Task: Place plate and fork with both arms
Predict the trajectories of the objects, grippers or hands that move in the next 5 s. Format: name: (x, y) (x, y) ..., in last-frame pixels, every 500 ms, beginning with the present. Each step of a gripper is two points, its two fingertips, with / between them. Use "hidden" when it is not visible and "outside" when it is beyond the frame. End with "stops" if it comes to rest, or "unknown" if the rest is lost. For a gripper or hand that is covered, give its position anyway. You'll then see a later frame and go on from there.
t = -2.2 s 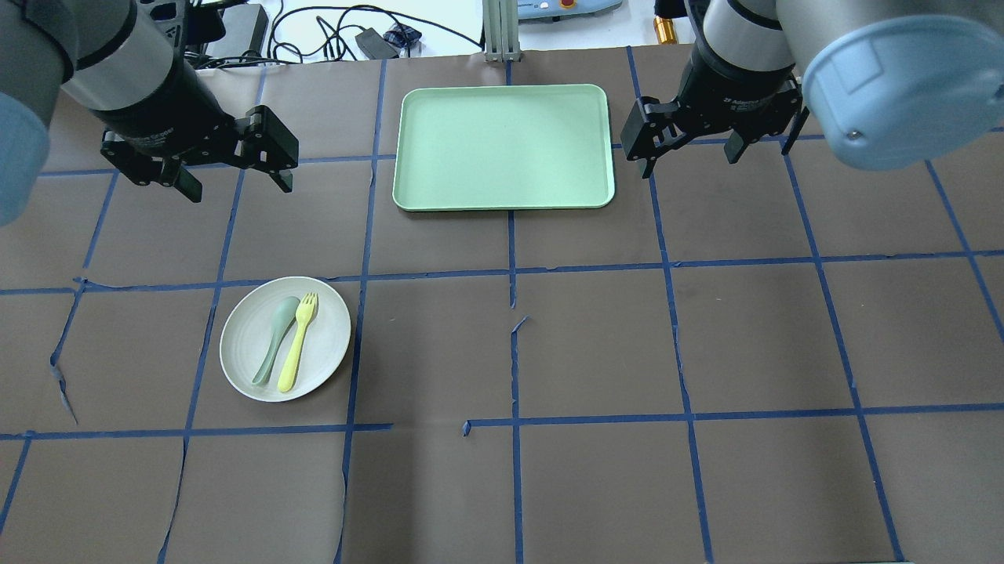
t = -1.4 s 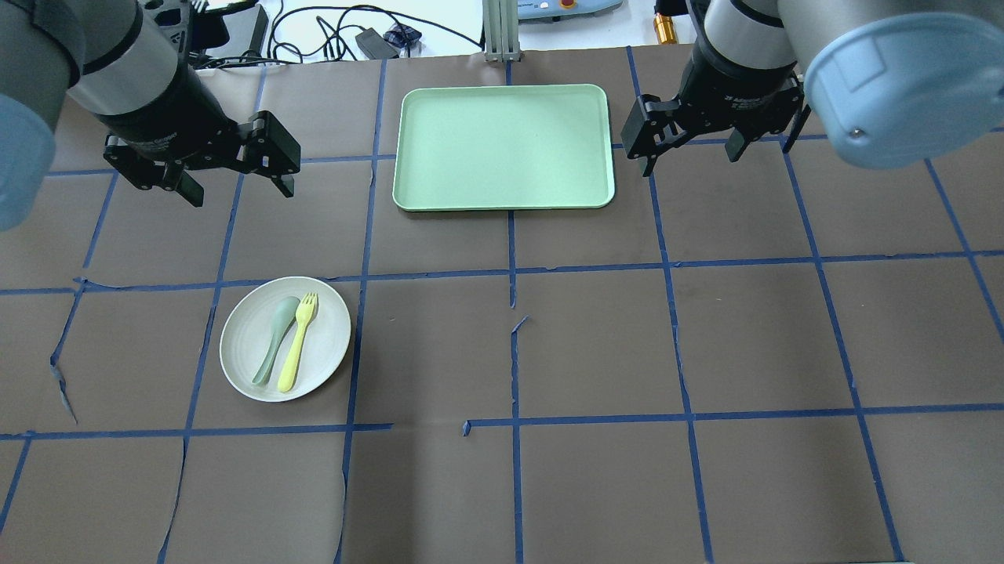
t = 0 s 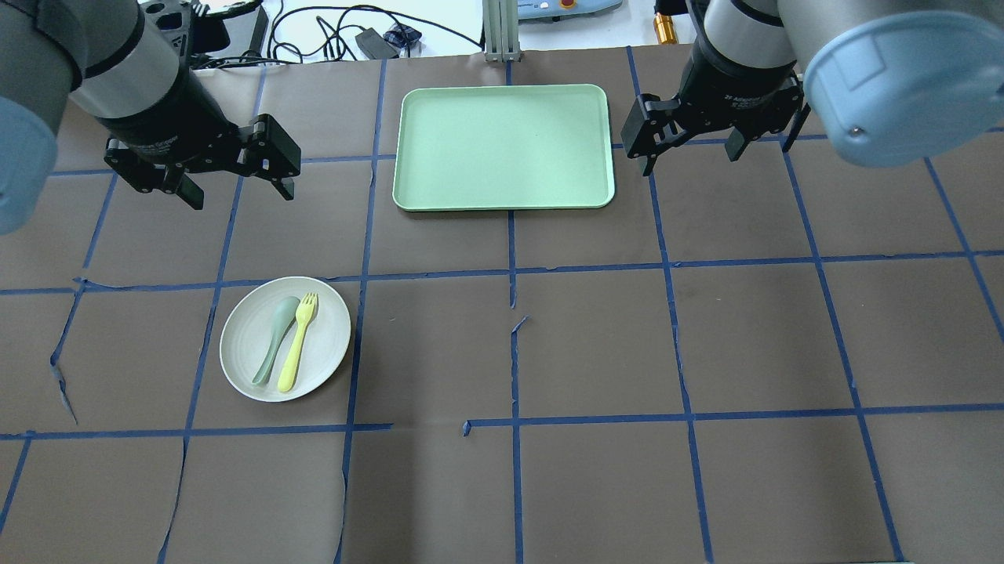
white round plate: (286, 338) (286, 338) (286, 338) (286, 338) (286, 338) (286, 338) (286, 338) (286, 338) (288, 336) (292, 310) (318, 262)
yellow plastic fork: (296, 342) (296, 342) (296, 342) (296, 342) (296, 342) (296, 342) (296, 342) (296, 342) (300, 339) (305, 313) (330, 266)
pale green spoon: (276, 338) (276, 338) (276, 338) (276, 338) (276, 338) (276, 338) (276, 338) (276, 338) (280, 336) (283, 310) (308, 264)
robot's left gripper: (205, 201)/(287, 192) (205, 201)/(288, 192) (205, 201)/(288, 192) (200, 202)/(282, 193) (152, 254)/(224, 247) (168, 294)/(229, 290) (191, 328)/(237, 325) (209, 342)/(237, 340) (227, 340)/(230, 340) (232, 316)/(234, 316) (253, 278)/(255, 277)

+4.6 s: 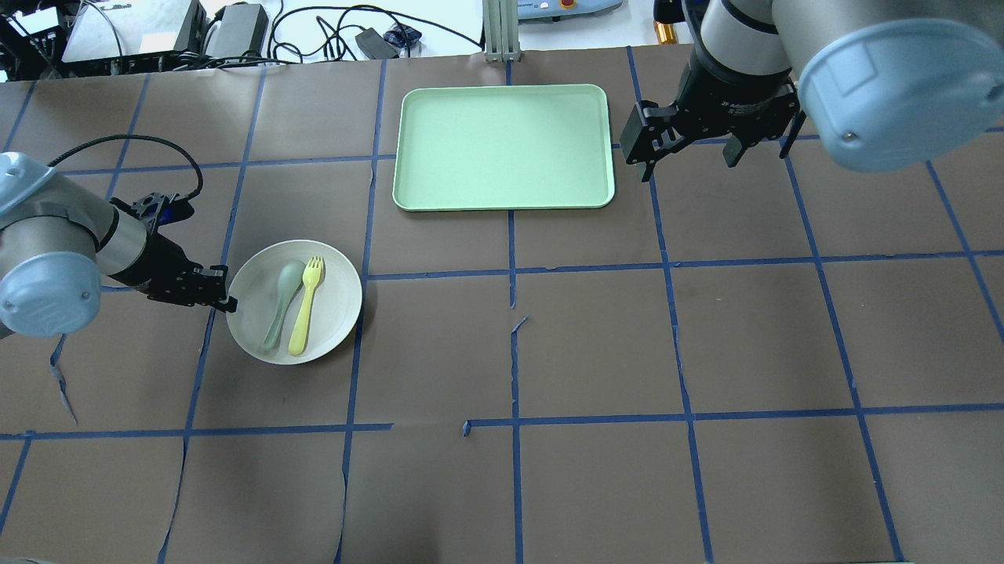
white round plate: (293, 302) (327, 248) (378, 185) (435, 138) (470, 123) (483, 128) (496, 133) stops
yellow plastic fork: (306, 306) (338, 253) (388, 192) (443, 145) (477, 130) (489, 135) (502, 141) stops
pale green spoon: (284, 302) (316, 252) (365, 192) (421, 145) (456, 131) (470, 135) (483, 140) stops
robot's left gripper: (232, 307)/(234, 307) (263, 263)/(265, 262) (314, 188)/(316, 188) (380, 139)/(381, 139) (422, 127)/(423, 126) (441, 137)/(443, 137) (441, 138)/(448, 136) (413, 135)/(448, 124) (334, 153)/(388, 144) (289, 167)/(356, 156) (253, 173)/(332, 164)

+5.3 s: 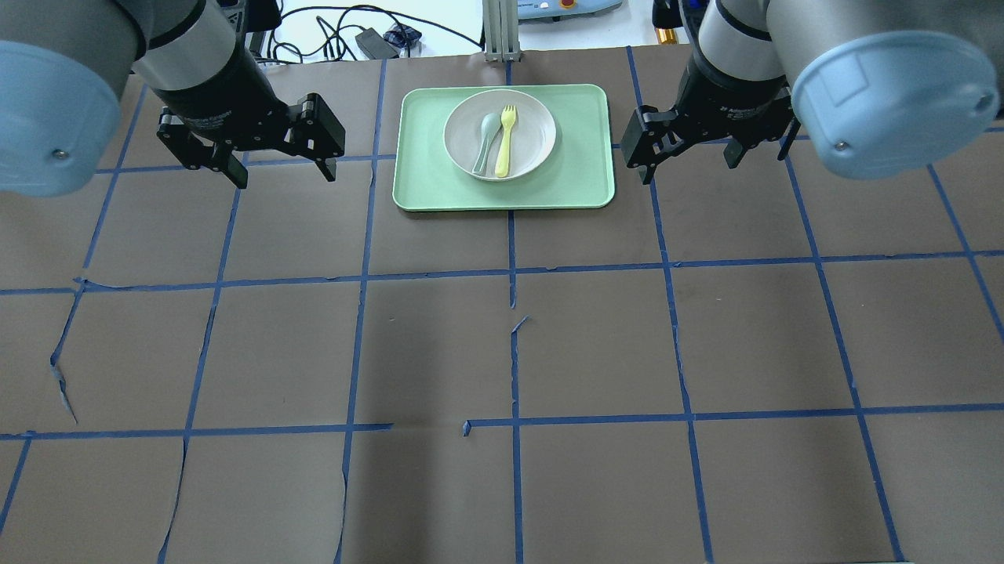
yellow plastic fork: (505, 143) (505, 143) (505, 143) (505, 143) (505, 143) (505, 143) (505, 143) (505, 142) (506, 140) (522, 128) (565, 119)
robot's right gripper: (648, 175)/(726, 161) (610, 148)/(683, 138) (538, 120)/(599, 118) (510, 123)/(561, 127) (498, 140)/(543, 142) (493, 150)/(532, 152) (495, 154)/(526, 155) (497, 157)/(520, 158) (502, 155)/(516, 155) (515, 140)/(528, 139) (565, 135)/(579, 133)

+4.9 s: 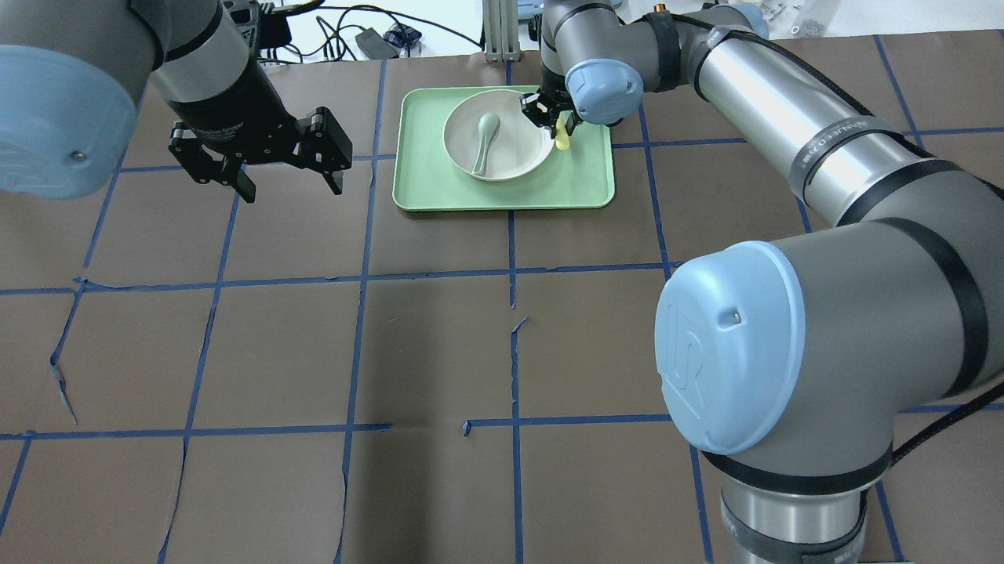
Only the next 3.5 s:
yellow plastic fork: (560, 114) (580, 136) (577, 147) stops
robot's right gripper: (556, 131)/(570, 129) (581, 154)/(594, 152) (579, 160)/(594, 159) (569, 158)/(619, 152) (603, 137)/(662, 132) (651, 144)/(727, 140) (674, 188)/(759, 183) (675, 182)/(761, 178)

